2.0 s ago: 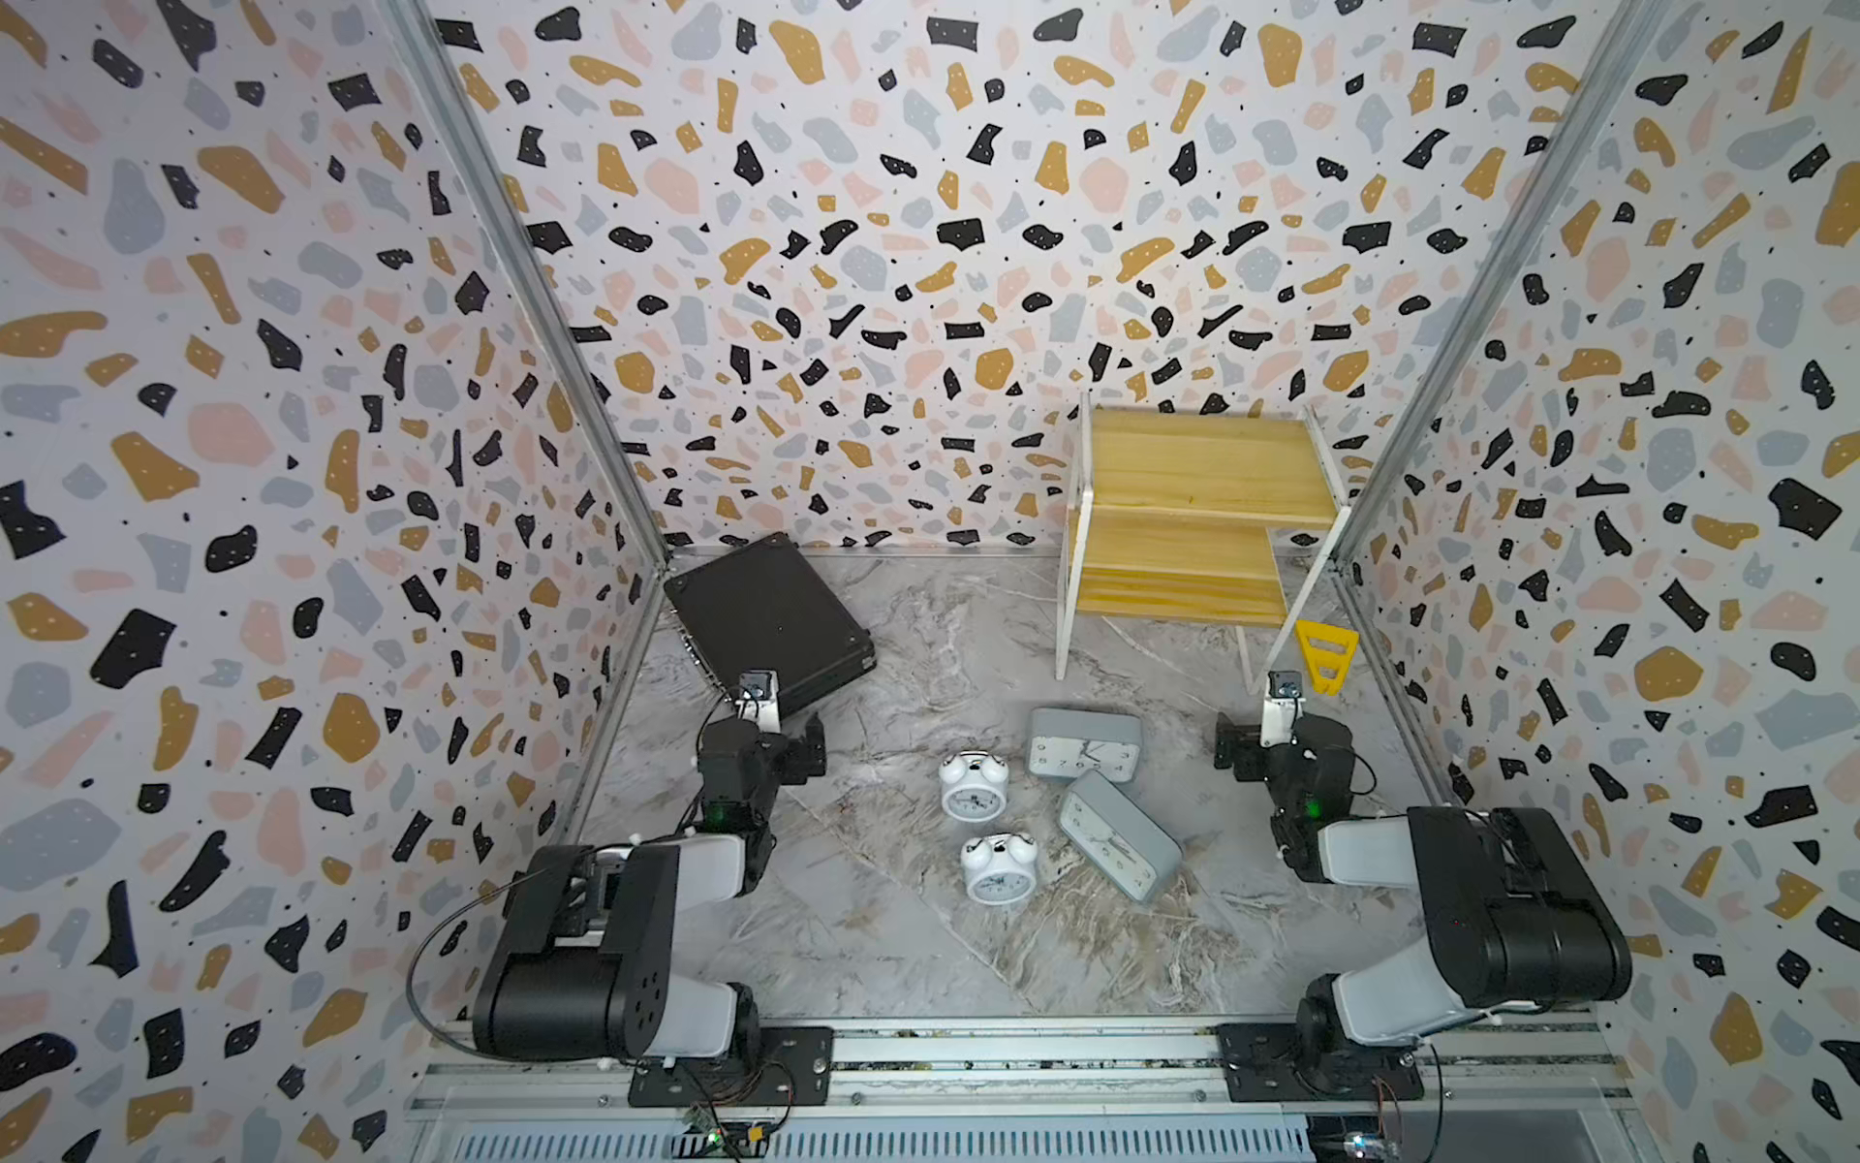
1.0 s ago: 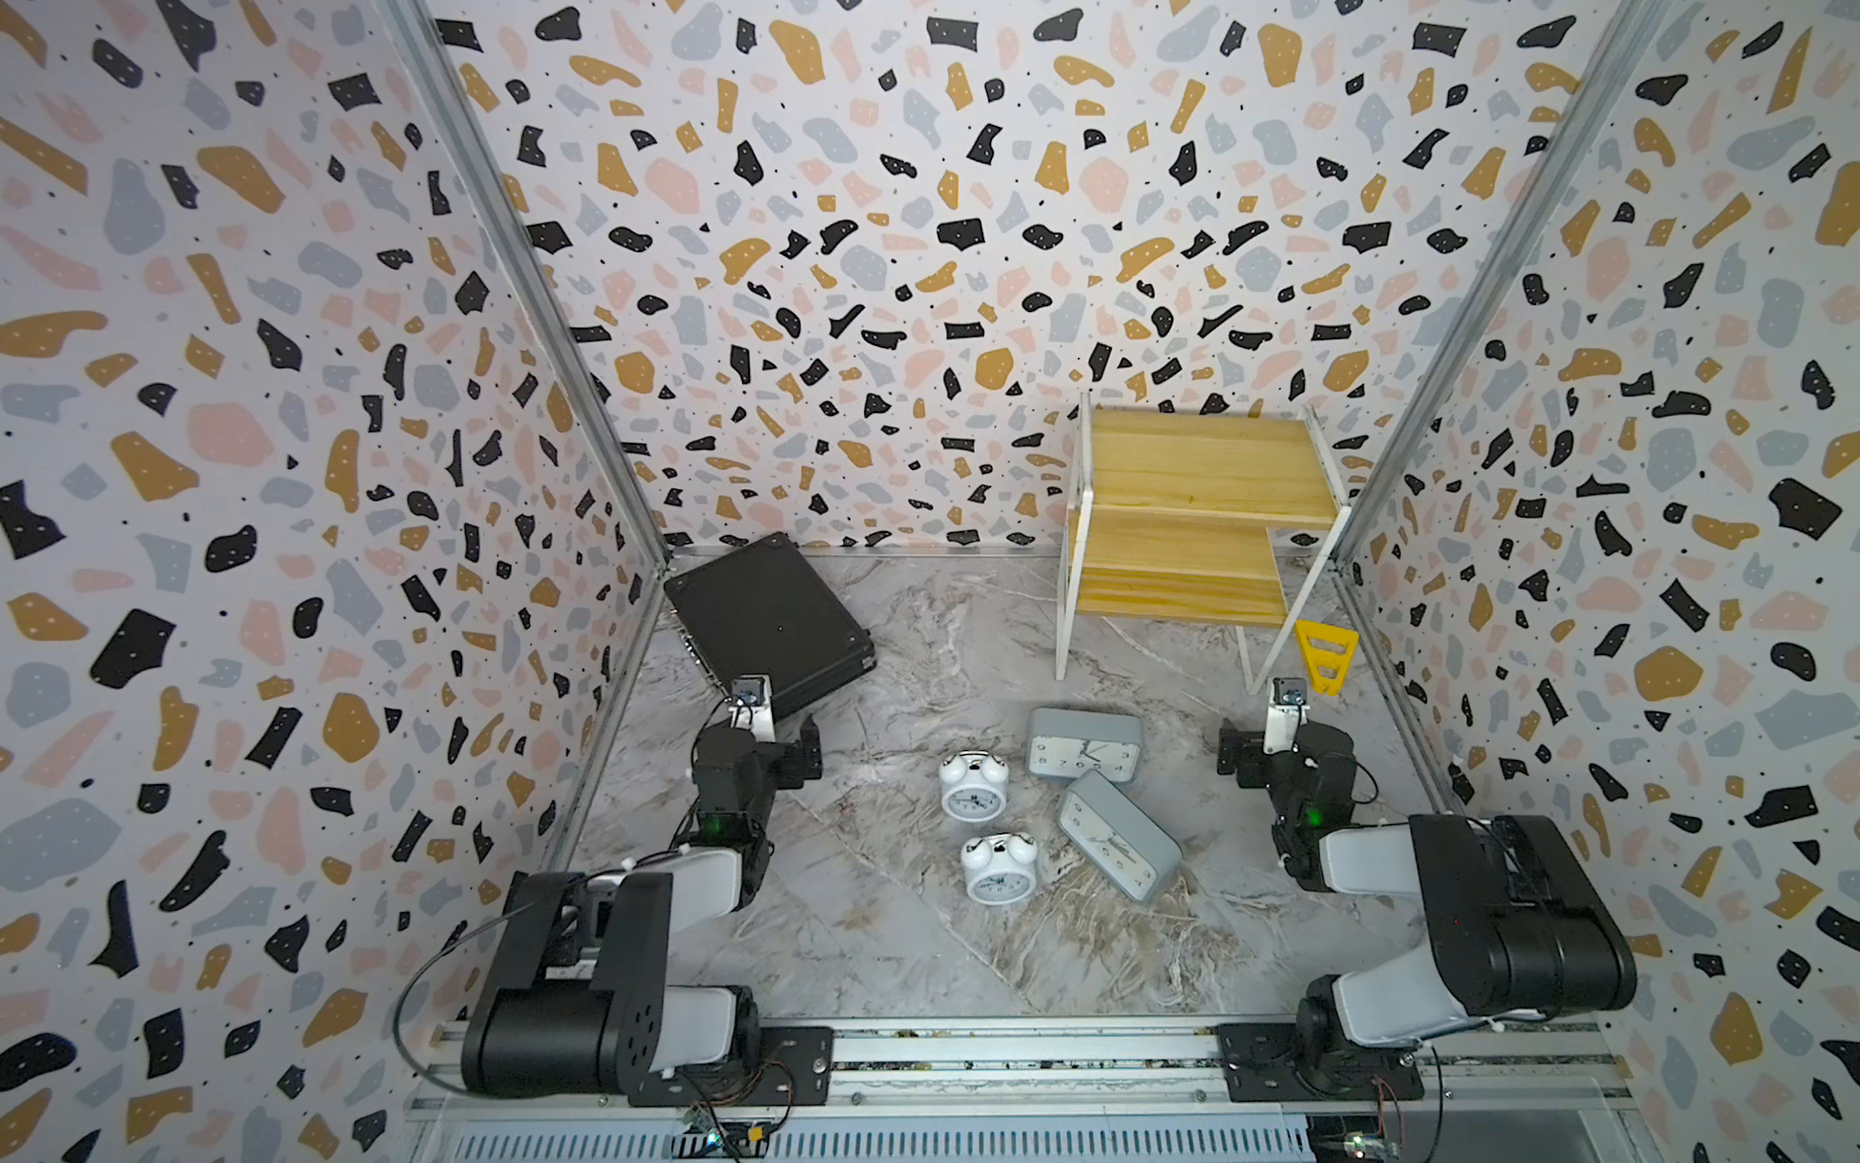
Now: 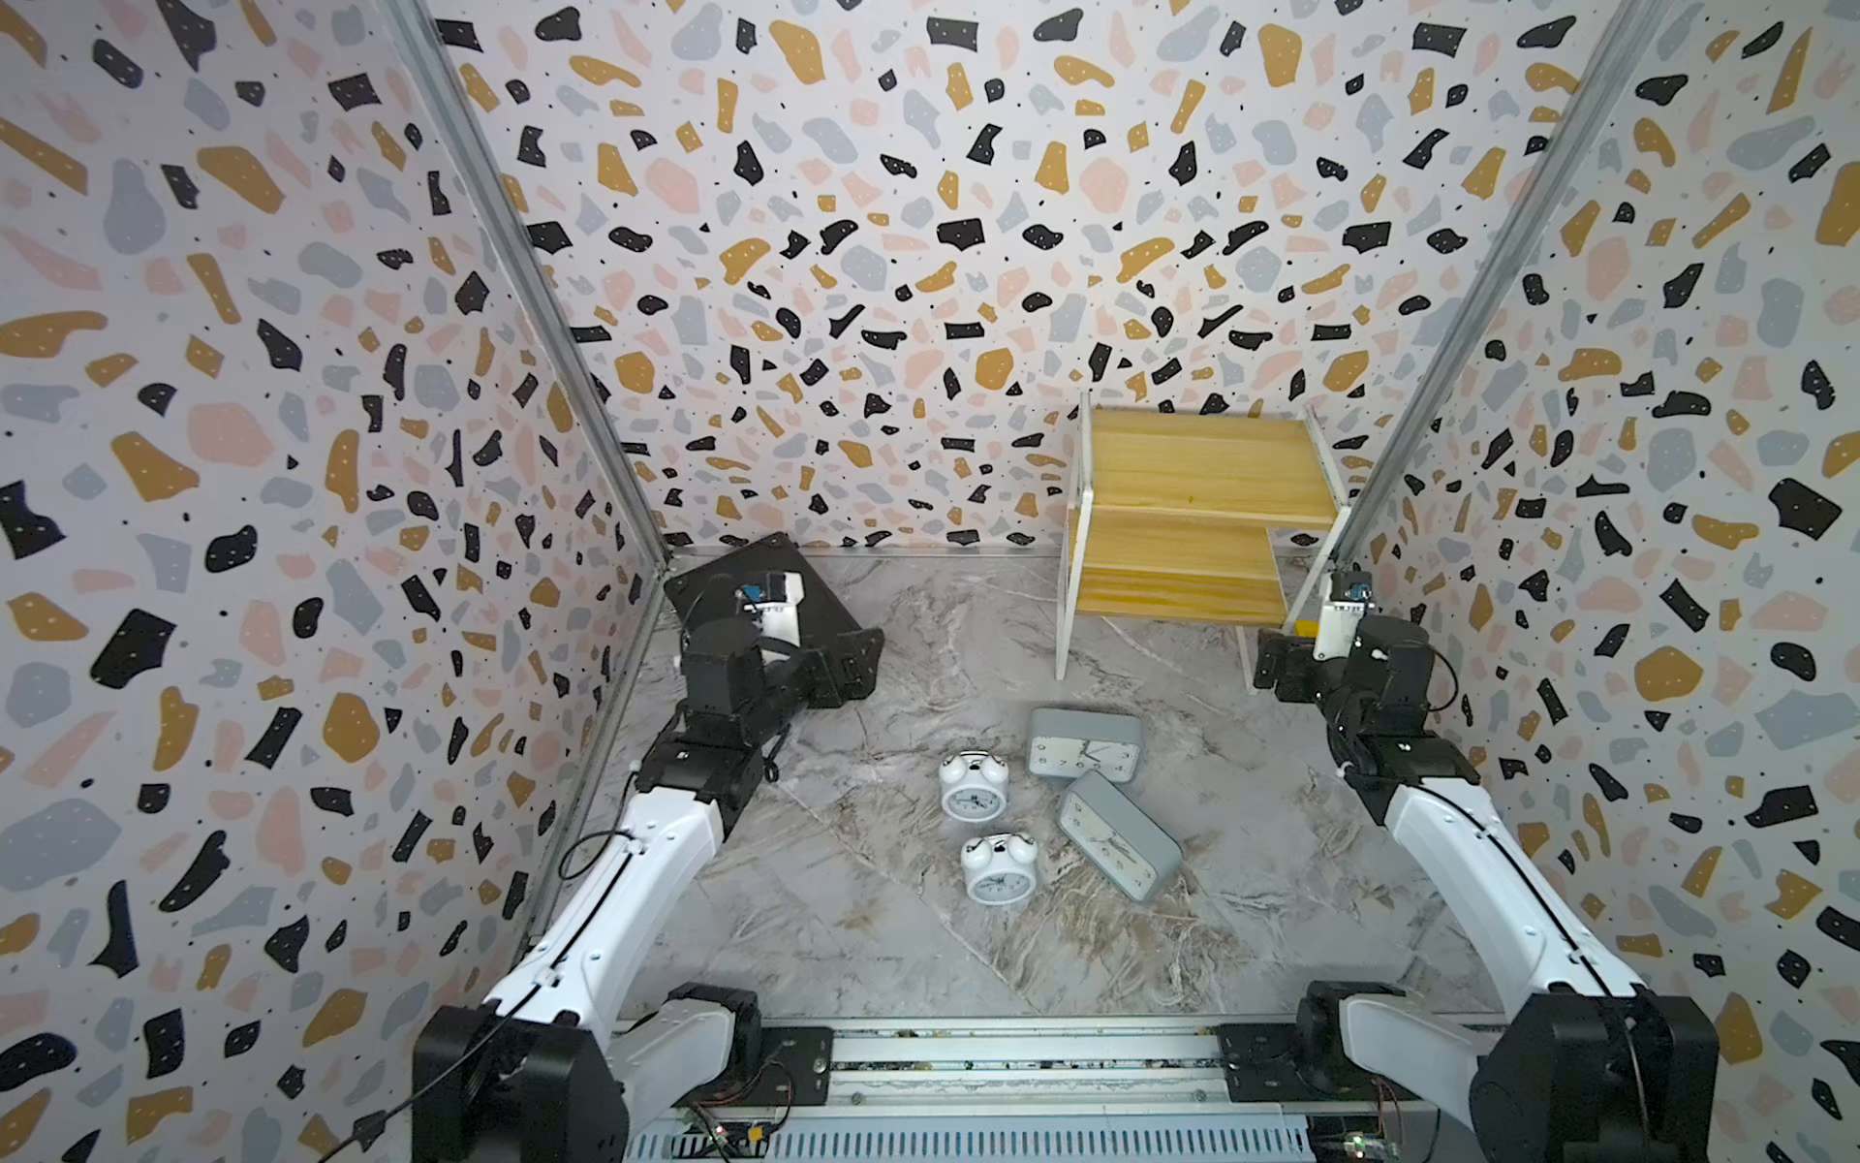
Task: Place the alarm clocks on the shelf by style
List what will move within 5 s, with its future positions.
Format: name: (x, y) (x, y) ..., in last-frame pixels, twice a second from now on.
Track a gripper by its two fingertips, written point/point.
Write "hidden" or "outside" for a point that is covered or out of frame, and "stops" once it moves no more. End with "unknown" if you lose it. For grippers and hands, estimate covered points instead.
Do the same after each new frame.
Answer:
wooden two-tier shelf with white frame: (1194, 532) (1194, 532) (1194, 532) (1194, 532) (1194, 535) (1162, 543) (1086, 551) (1049, 558) stops
robot's left gripper: (819, 638)/(881, 634) (979, 611)/(1029, 631) (1054, 588)/(1092, 606) (1078, 553)/(1106, 567) (1083, 555)/(1089, 559) (1041, 566)/(1045, 569) (958, 579)/(963, 581) (920, 598)/(927, 601) (895, 605)/(931, 615) (865, 614)/(918, 630) (871, 686)/(919, 718)
robot's right gripper: (1265, 633)/(1342, 637) (1292, 592)/(1358, 595) (1292, 568)/(1344, 568) (1290, 561)/(1336, 560) (1292, 558)/(1315, 556) (1271, 567)/(1285, 565) (1195, 577)/(1206, 574) (1158, 585)/(1169, 582) (1157, 606)/(1196, 597) (1173, 659)/(1226, 640) (1153, 760)/(1197, 736)

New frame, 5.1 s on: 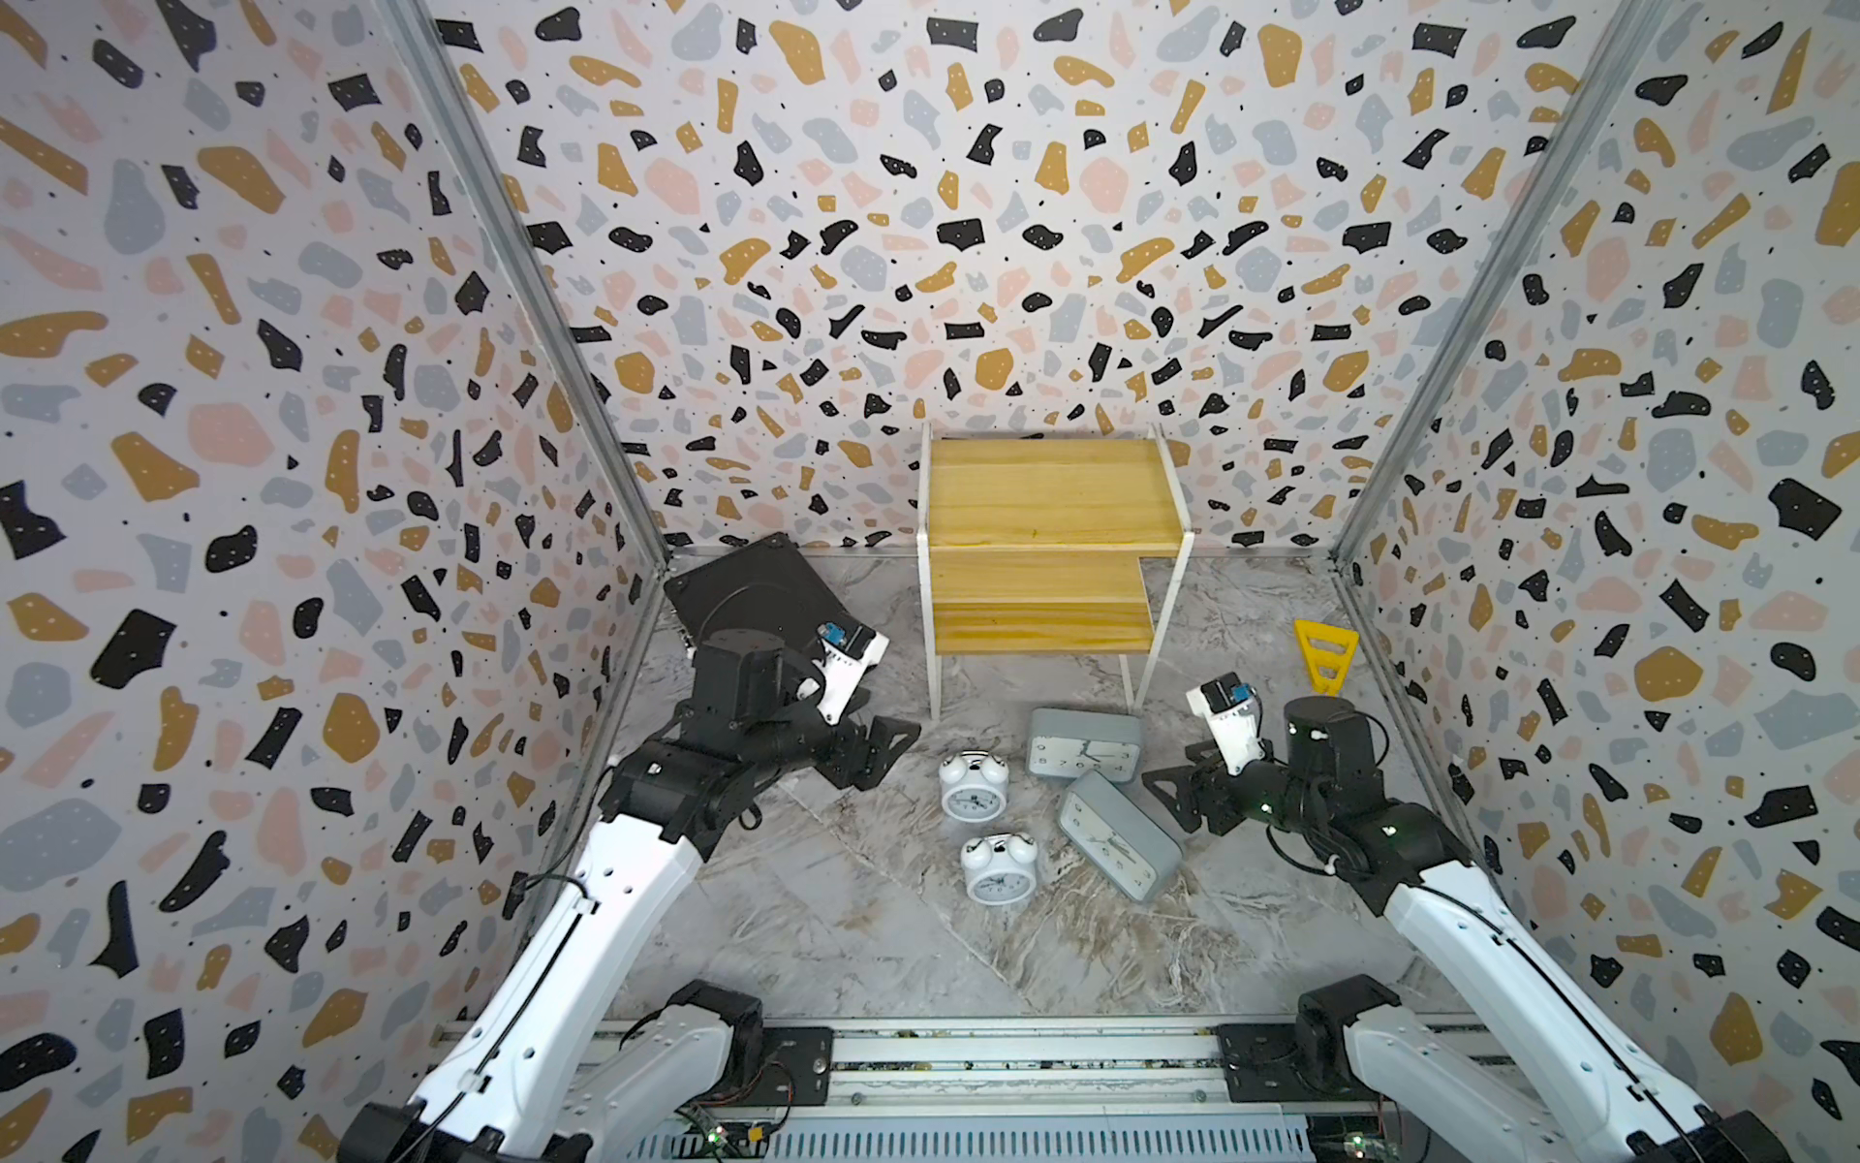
grey rectangular alarm clock: (1119, 837) (1119, 837) (1122, 834) (1116, 801) (1087, 758) (1060, 757) (1058, 766) (1058, 746) (1057, 700) (1055, 663) (1061, 649)
robot's left gripper: (872, 696)/(919, 730) (877, 717)/(922, 751) (877, 719)/(921, 753) (884, 715)/(927, 750) (947, 671)/(977, 741) (1001, 682)/(1015, 756) (1019, 718)/(1022, 751) (1015, 700)/(1021, 728) (984, 634)/(997, 660) stops
robot's right gripper: (1143, 779)/(1185, 754) (1109, 838)/(1149, 807) (1111, 839)/(1145, 814) (1124, 810)/(1148, 791) (1085, 760)/(1099, 732) (1074, 769)/(1080, 737) (1076, 778)/(1080, 744) (1079, 750)/(1091, 700) (1117, 670)/(1134, 629) (1114, 658)/(1119, 620) (1118, 651)/(1120, 630)

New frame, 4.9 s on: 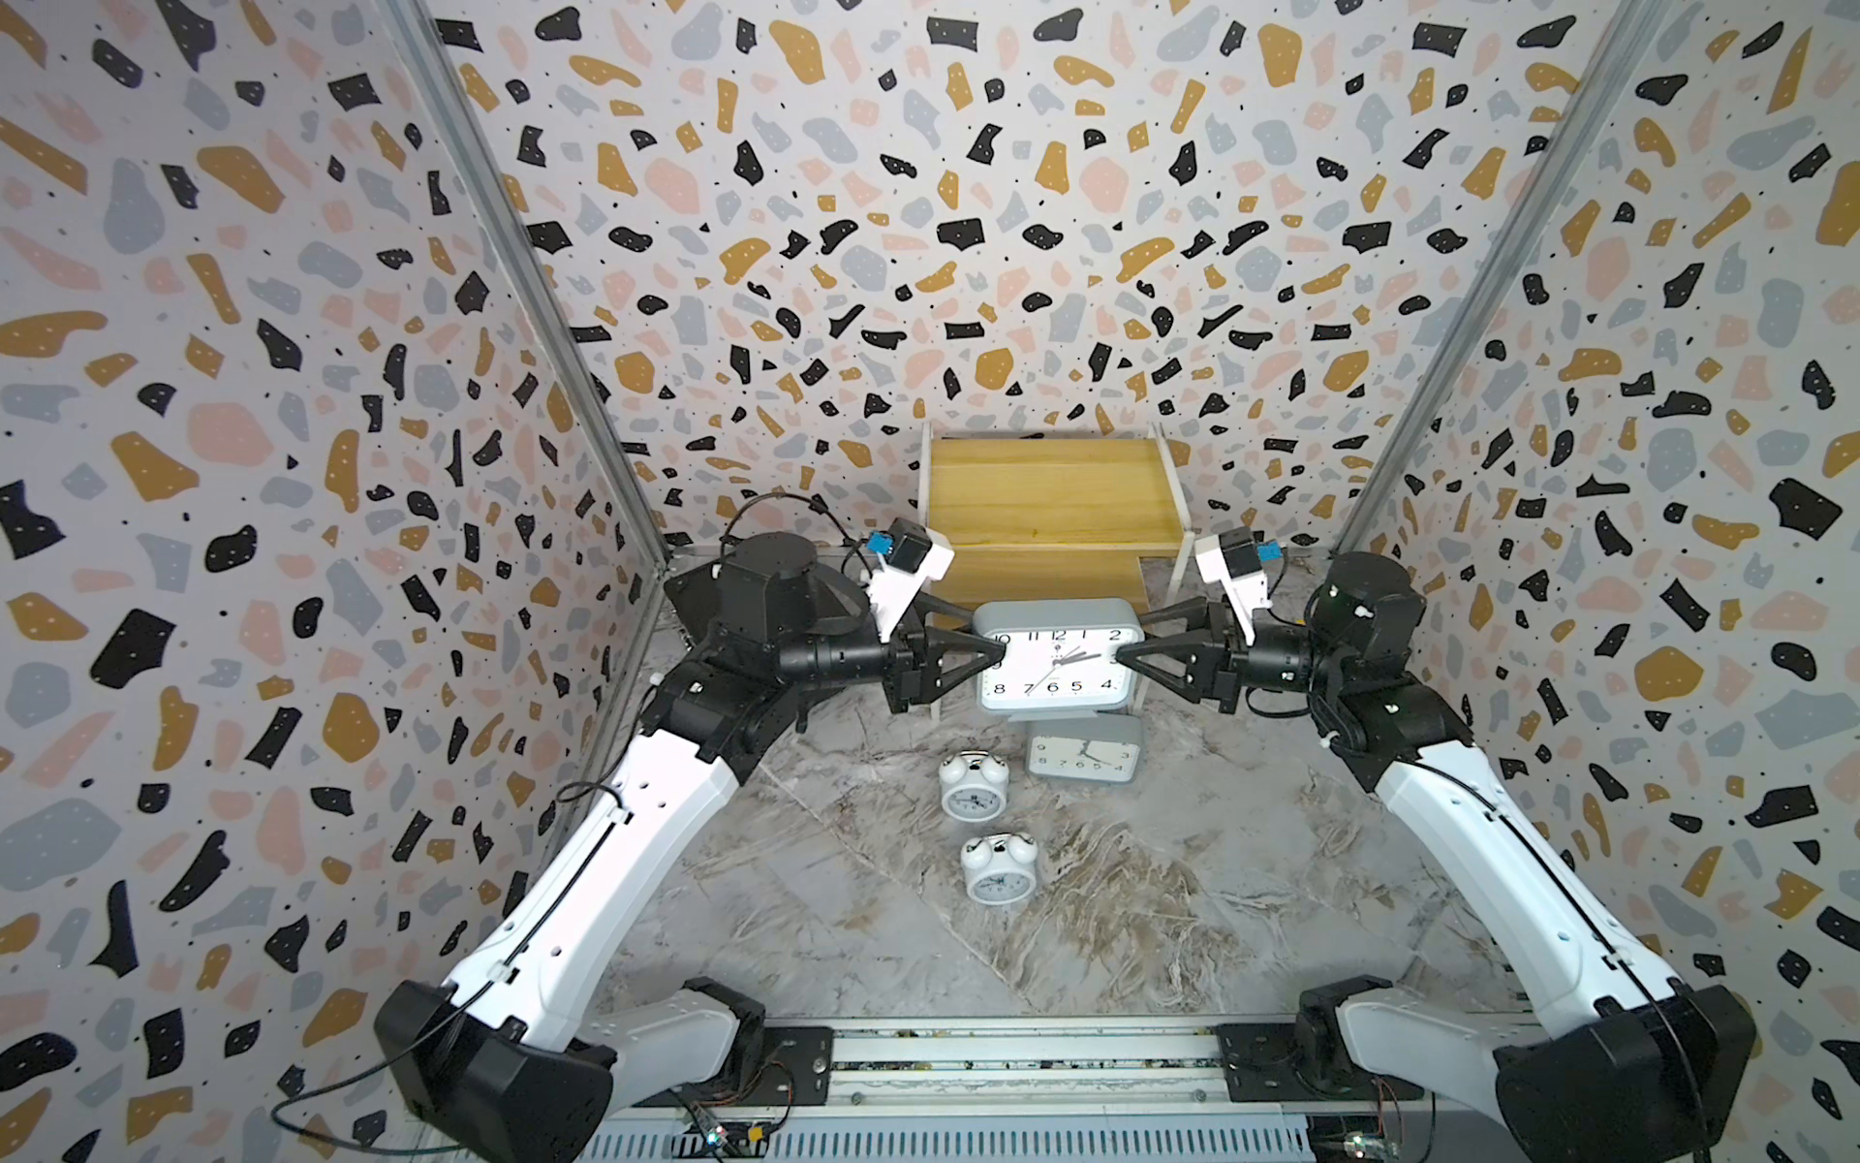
grey rectangular alarm clock: (1058, 657) (1084, 593) (1200, 478) (1307, 503) (1247, 545) (1207, 559) (1171, 564) (1135, 570) (1115, 576) stops
robot's left gripper: (990, 630)/(1003, 654) (924, 589)/(978, 643) (870, 592)/(939, 632) (877, 594)/(942, 628) (885, 598)/(939, 622) (898, 596)/(937, 611) stops
robot's right gripper: (1118, 651)/(1119, 631) (1144, 594)/(1157, 572) (1241, 485)/(1274, 472) (1329, 503)/(1365, 503) (1283, 546)/(1310, 544) (1243, 556)/(1263, 547) (1219, 559)/(1233, 544) (1178, 568)/(1188, 553) (1158, 572)/(1166, 556) (1148, 577)/(1155, 560) (1145, 583)/(1153, 563)

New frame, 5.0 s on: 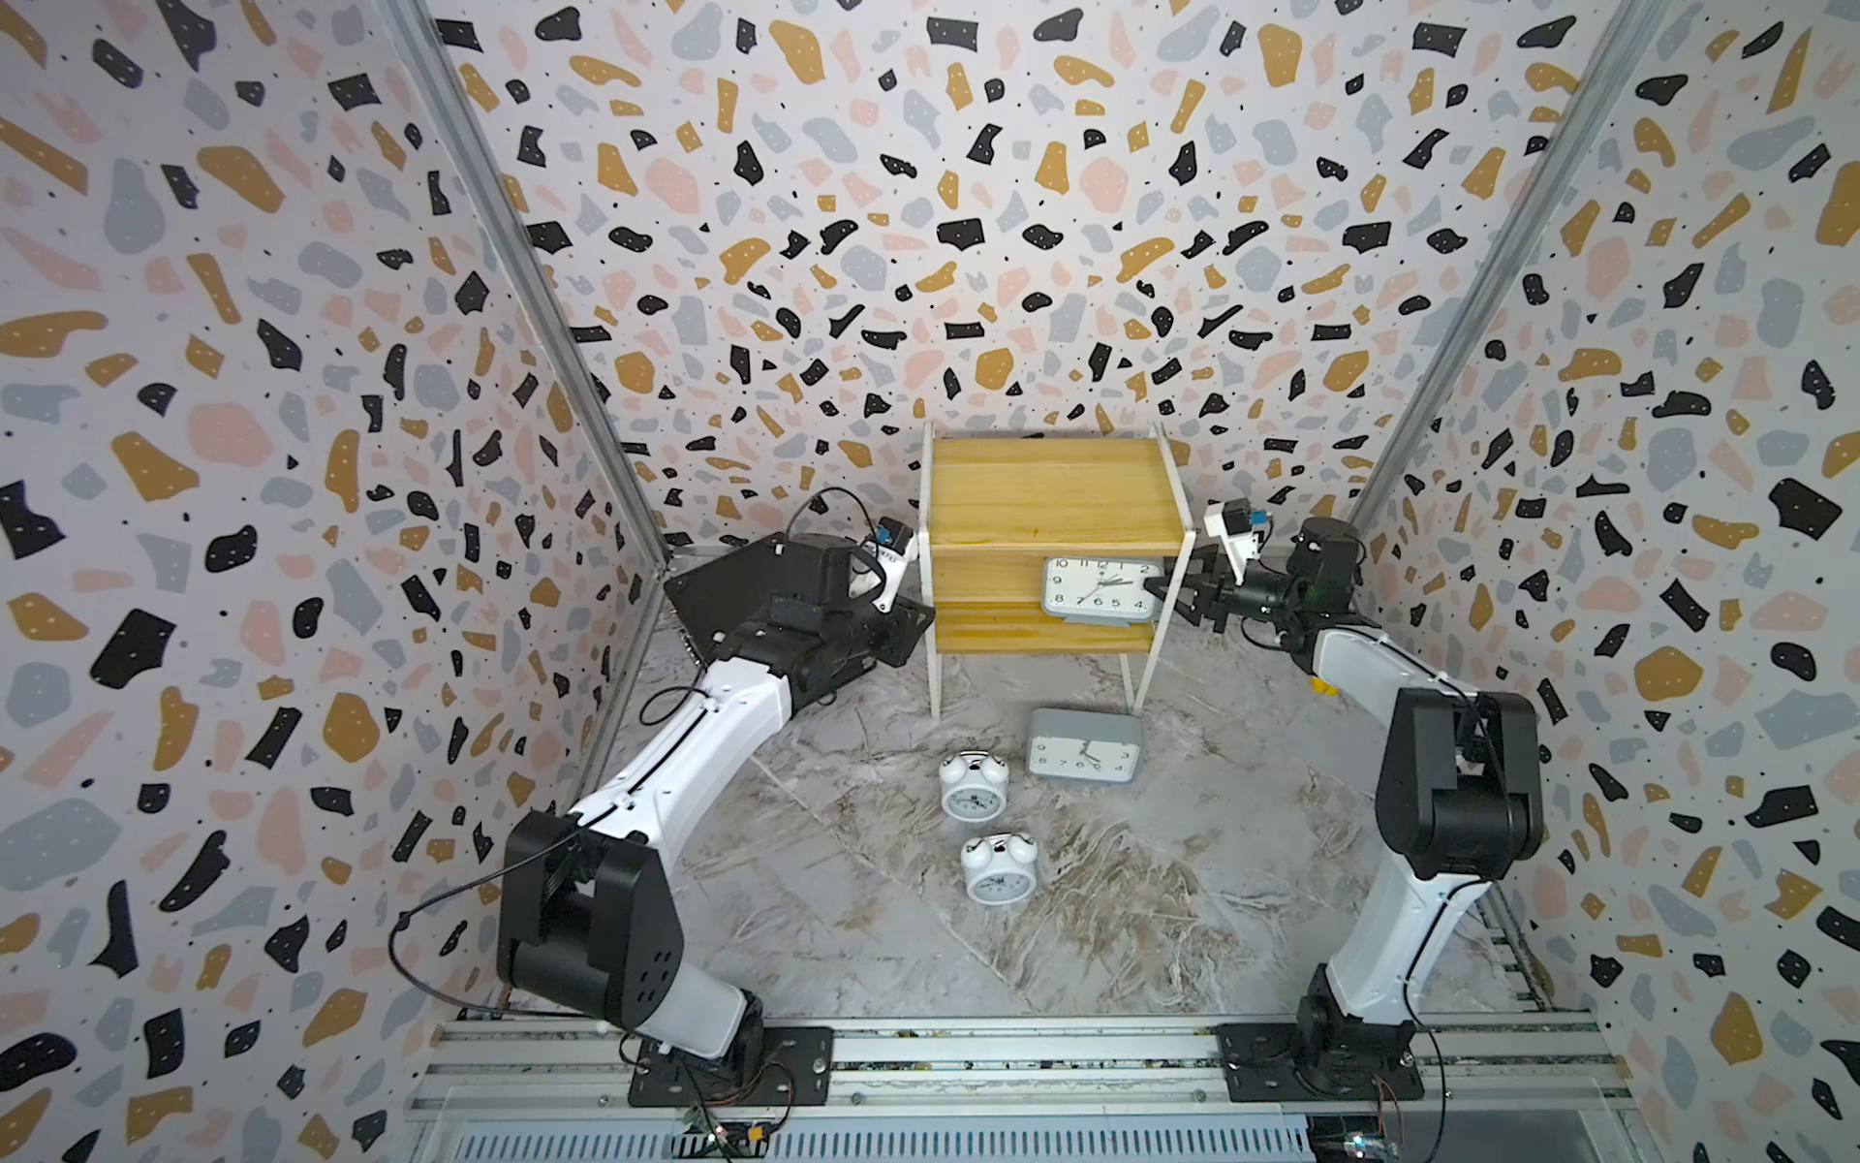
robot's left gripper: (906, 601)/(928, 610) (905, 601)/(928, 611) (905, 601)/(927, 611) (905, 601)/(927, 611) (896, 599)/(929, 614) (870, 594)/(917, 621) (870, 677)/(917, 710) (878, 694)/(925, 727) stops
robot's right gripper: (1146, 582)/(1153, 563) (1153, 581)/(1166, 554) (1177, 570)/(1182, 561) (1159, 581)/(1164, 573) (1170, 580)/(1188, 561) (1217, 621)/(1249, 602) (1196, 707)/(1231, 690) (1149, 749)/(1185, 725) (1123, 756)/(1160, 719) (1110, 755)/(1142, 714) (1115, 766)/(1130, 744)

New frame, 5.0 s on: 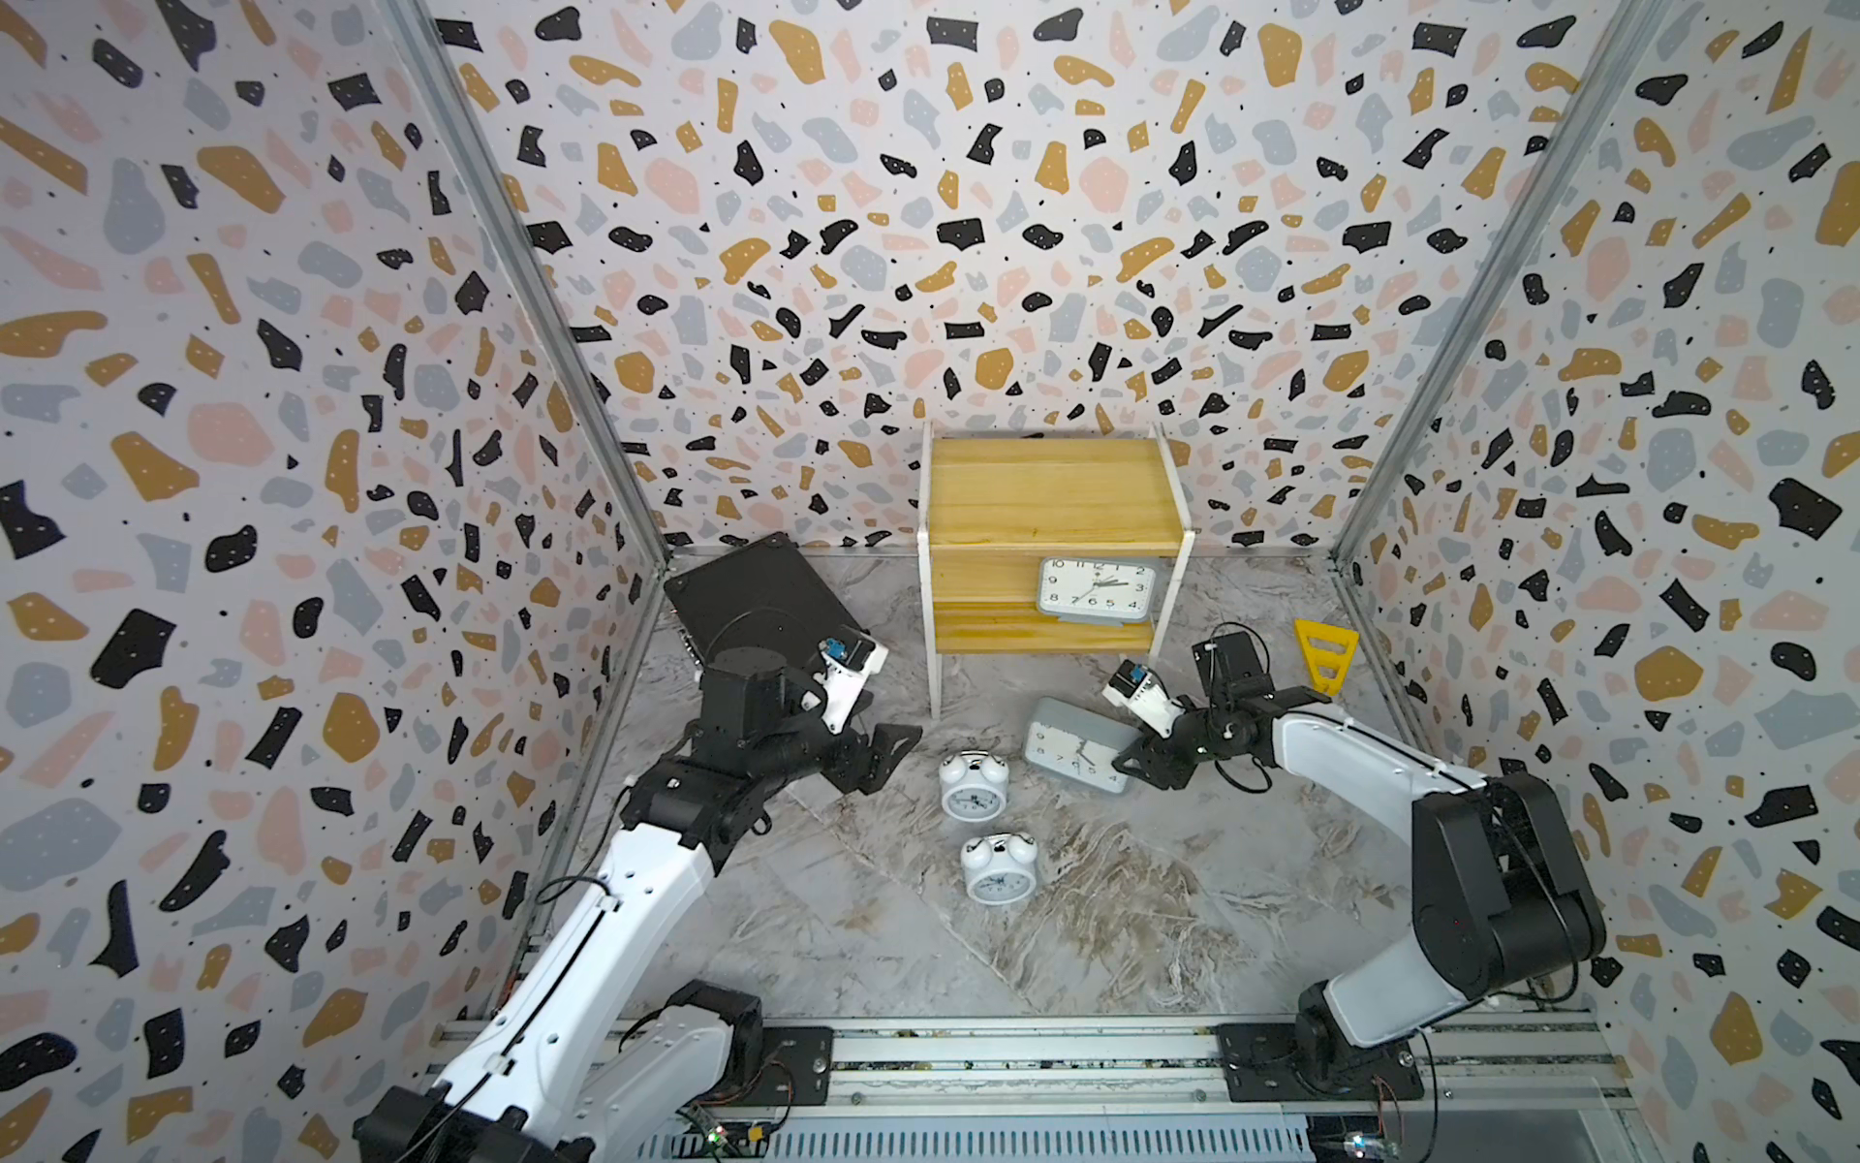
grey rectangular alarm clock: (1081, 744) (1090, 735) (1081, 717) (1068, 734) (1061, 749) (1061, 750) (1050, 742) (946, 703) (833, 665) (839, 611) (858, 592)
robot's left gripper: (875, 698)/(920, 732) (885, 700)/(929, 738) (936, 680)/(967, 741) (988, 689)/(1002, 760) (1003, 704)/(1010, 762) (1009, 720)/(1013, 764) (1001, 718)/(1007, 750) (909, 686)/(928, 716) (802, 657)/(832, 679) (802, 598)/(834, 611) (829, 586)/(858, 598)
robot's right gripper: (1114, 766)/(1130, 743) (1128, 753)/(1144, 729) (1127, 744)/(1135, 714) (1123, 765)/(1126, 732) (1115, 778)/(1115, 744) (1115, 781)/(1115, 747) (1115, 781)/(1120, 724) (1140, 711)/(1177, 663) (1176, 643)/(1230, 616) (1166, 605)/(1221, 585) (1167, 583)/(1197, 570)

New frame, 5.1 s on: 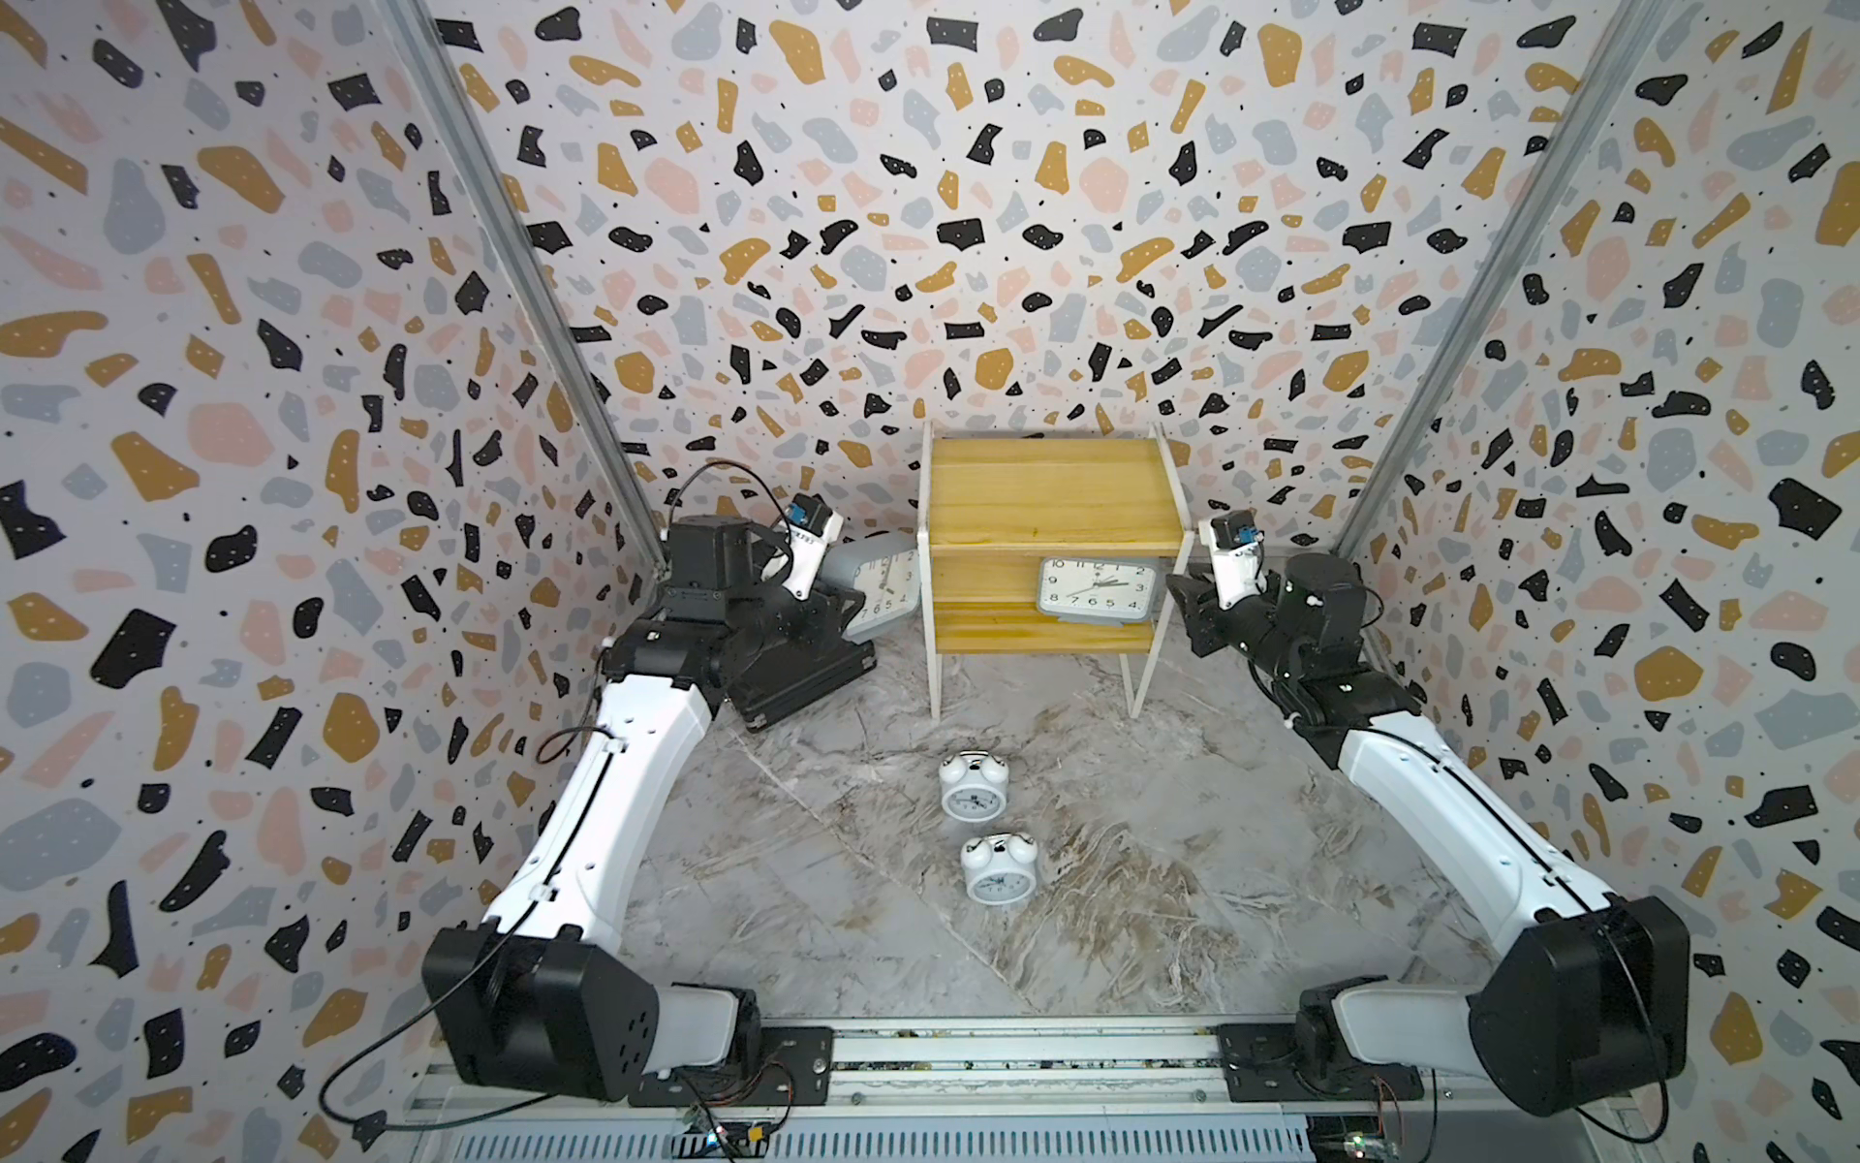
grey rectangular alarm clock: (863, 590) (889, 587) (928, 585) (952, 584) (965, 584) stops
robot's left gripper: (832, 584)/(860, 596) (854, 577)/(877, 590) (885, 582)/(904, 597) (902, 571)/(917, 589) (914, 574)/(925, 593) (920, 576)/(929, 595) (927, 580)/(935, 599) (923, 571)/(937, 605) (901, 563)/(927, 604) (904, 586)/(915, 603) (907, 589)/(914, 600)

